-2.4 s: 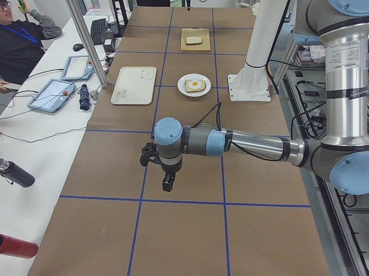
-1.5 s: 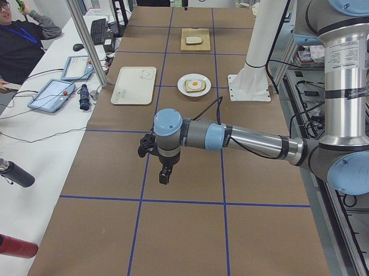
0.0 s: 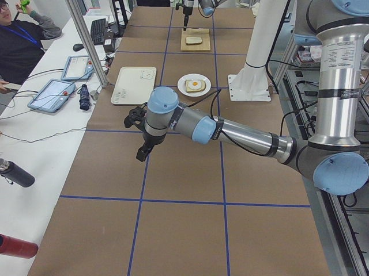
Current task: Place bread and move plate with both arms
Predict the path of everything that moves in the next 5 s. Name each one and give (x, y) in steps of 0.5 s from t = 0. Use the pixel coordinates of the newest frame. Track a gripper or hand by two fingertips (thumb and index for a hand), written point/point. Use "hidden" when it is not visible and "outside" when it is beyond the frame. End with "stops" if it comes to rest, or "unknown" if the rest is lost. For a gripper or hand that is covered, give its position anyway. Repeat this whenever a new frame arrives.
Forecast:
plain bread slice: (194, 40) (194, 40) (194, 40) (194, 40) (195, 41) (195, 41) (195, 37) (191, 34) (185, 32) (182, 43) (188, 60)
robot's left gripper: (143, 159)/(156, 143) (143, 159)/(156, 143) (143, 159)/(156, 143) (143, 159)/(156, 144) (143, 159)/(156, 144) (143, 159)/(156, 144) (143, 159)/(156, 143) (143, 159)/(156, 143) (143, 160)/(156, 144) (147, 165)/(158, 148) (151, 170)/(161, 152)
robot's right gripper: (186, 31)/(186, 28) (188, 37)/(188, 34) (189, 39)/(189, 38) (190, 40)/(190, 39) (190, 40)/(190, 40) (190, 39)/(190, 39) (190, 34)/(190, 34) (189, 27)/(189, 27) (181, 26)/(181, 26) (176, 36)/(176, 36) (181, 53)/(181, 53)

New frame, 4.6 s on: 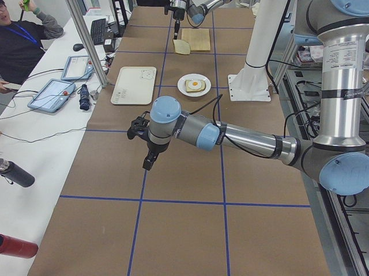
plain bread slice: (182, 47) (191, 64) (198, 77) (198, 81) (195, 82) stops
hand on the right: (21, 6)/(22, 2) (20, 7)/(21, 3) (18, 8)/(20, 4) (16, 10)/(18, 6) (15, 13)/(16, 9) stops
robot's left gripper: (149, 167)/(159, 150) (152, 170)/(161, 152) (152, 171)/(161, 152) (152, 170)/(161, 152) (152, 170)/(161, 152) (152, 170)/(160, 152) (152, 170)/(160, 152) (151, 168)/(160, 150) (145, 158)/(155, 141) (148, 144)/(157, 128) (161, 121)/(165, 105)
robot's right gripper: (176, 40)/(176, 40) (184, 58)/(184, 58) (195, 72)/(195, 72) (193, 73)/(193, 73) (189, 76)/(189, 76) (189, 78)/(189, 78) (186, 76)/(187, 75) (172, 60)/(173, 59) (161, 43)/(163, 38) (167, 25)/(166, 19) (182, 12)/(181, 7)

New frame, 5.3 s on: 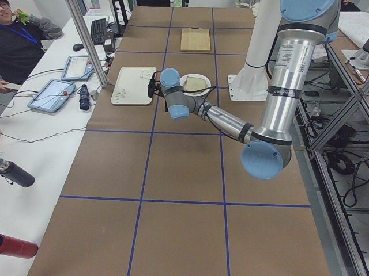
plain bread slice: (195, 84) (195, 84) (195, 84) (195, 84) (195, 84) (195, 83) (199, 81) (202, 78) (193, 74) (185, 70) (176, 67)
white round plate: (194, 85) (194, 85) (194, 85) (194, 85) (194, 85) (194, 85) (194, 83) (195, 81) (187, 78) (179, 76) (171, 74)
bread slice with fried egg: (195, 86) (195, 86) (195, 86) (195, 86) (195, 85) (195, 85) (196, 83) (197, 81) (189, 79) (180, 77) (172, 74)
robot's left gripper: (168, 109)/(170, 94) (179, 100)/(180, 86) (188, 98)/(189, 85) (196, 98)/(196, 87) (197, 97)/(197, 91) (199, 98)/(199, 92) (203, 94)/(203, 90) (203, 92)/(203, 90) (202, 90)/(202, 89) (195, 84)/(195, 83) (182, 78)/(182, 77)
robot's right gripper: (188, 8)/(187, 3) (187, 7)/(186, 2) (183, 5)/(183, 0) stops

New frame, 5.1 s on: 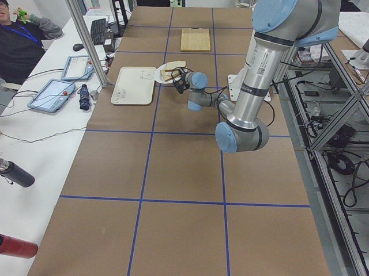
plain bread slice: (175, 66) (158, 69) (142, 71) (132, 74) stops
white round plate: (170, 74) (154, 77) (139, 80) (130, 82) stops
bread slice with fried egg: (171, 74) (155, 77) (138, 79) (129, 82) stops
robot's left gripper: (181, 77)/(181, 76) (162, 72)/(162, 72) (147, 77)/(146, 76) (144, 81)/(143, 80) (149, 80)/(142, 73) (163, 77)/(156, 66) (176, 76)/(175, 64) (175, 89)/(180, 81) (158, 111)/(167, 103) (153, 133)/(164, 123) (159, 170)/(169, 153)

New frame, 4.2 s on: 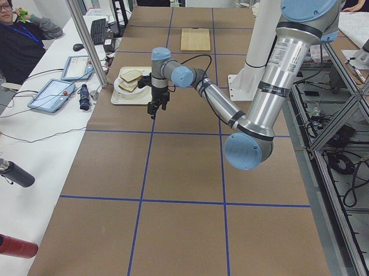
robot's left gripper: (154, 119)/(164, 111) (157, 147)/(167, 133) (162, 185)/(172, 167) (166, 204)/(175, 184) (166, 205)/(175, 186) (167, 207)/(176, 187) (169, 208)/(179, 189) stops

